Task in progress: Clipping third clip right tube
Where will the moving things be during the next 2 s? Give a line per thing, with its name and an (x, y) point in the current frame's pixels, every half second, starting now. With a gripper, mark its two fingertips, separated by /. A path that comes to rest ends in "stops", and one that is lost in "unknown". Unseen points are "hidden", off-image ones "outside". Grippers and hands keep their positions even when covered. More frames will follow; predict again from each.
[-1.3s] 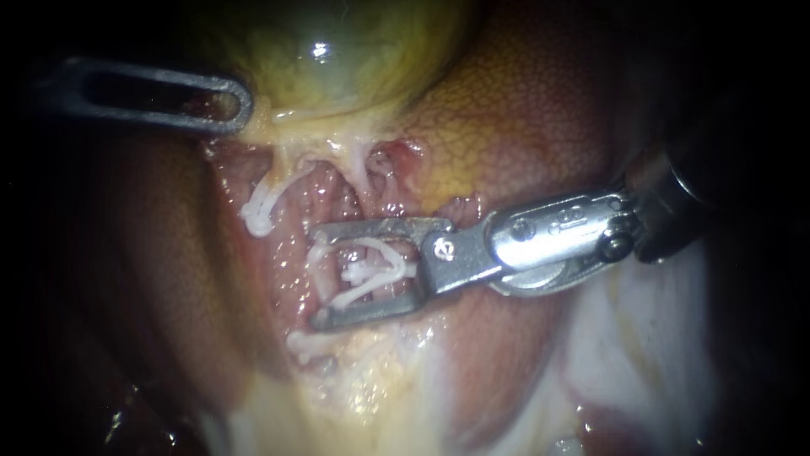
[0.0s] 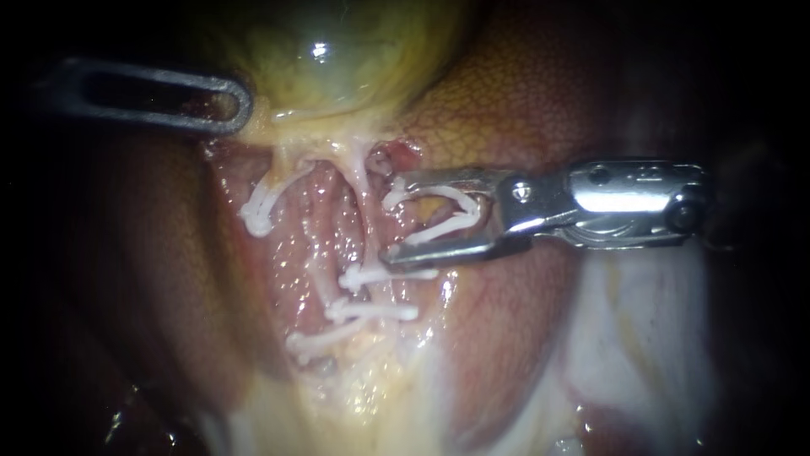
white surgical clip: (434, 212) (386, 210) (359, 195) (359, 172) (358, 148)
pale pink tissue tube: (371, 238) (372, 237) (371, 231) (373, 219) (376, 206)
right gripper: (394, 181)/(382, 257) (342, 186)/(340, 256) (304, 166)/(308, 237) (301, 154)/(301, 196) (297, 142)/(295, 156)

